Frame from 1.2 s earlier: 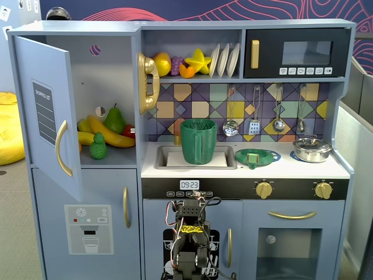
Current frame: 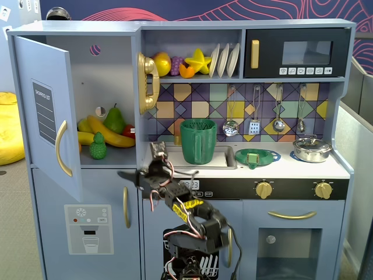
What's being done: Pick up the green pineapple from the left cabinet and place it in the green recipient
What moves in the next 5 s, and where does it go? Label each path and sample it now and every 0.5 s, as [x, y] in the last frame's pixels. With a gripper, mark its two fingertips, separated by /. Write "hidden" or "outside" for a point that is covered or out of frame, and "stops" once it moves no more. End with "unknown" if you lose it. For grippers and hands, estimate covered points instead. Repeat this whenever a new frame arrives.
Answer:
green toy pineapple: [98, 146] [98, 146] [98, 146] [98, 146] [102, 145] [112, 143] [121, 141] hidden hidden hidden hidden
gripper: [136, 162]/[151, 159] [120, 148]/[136, 142] [112, 142]/[129, 136] [106, 140]/[123, 134] [101, 138]/[119, 132] [96, 136]/[103, 133] [103, 136]/[108, 132] [153, 126]/[159, 123] [188, 104]/[194, 104] [199, 99]/[207, 99] [198, 100]/[212, 100]

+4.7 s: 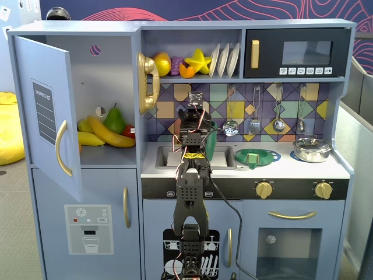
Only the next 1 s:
gripper: [198, 98]/[212, 98] [196, 117]/[210, 118] [199, 207]/[208, 208]

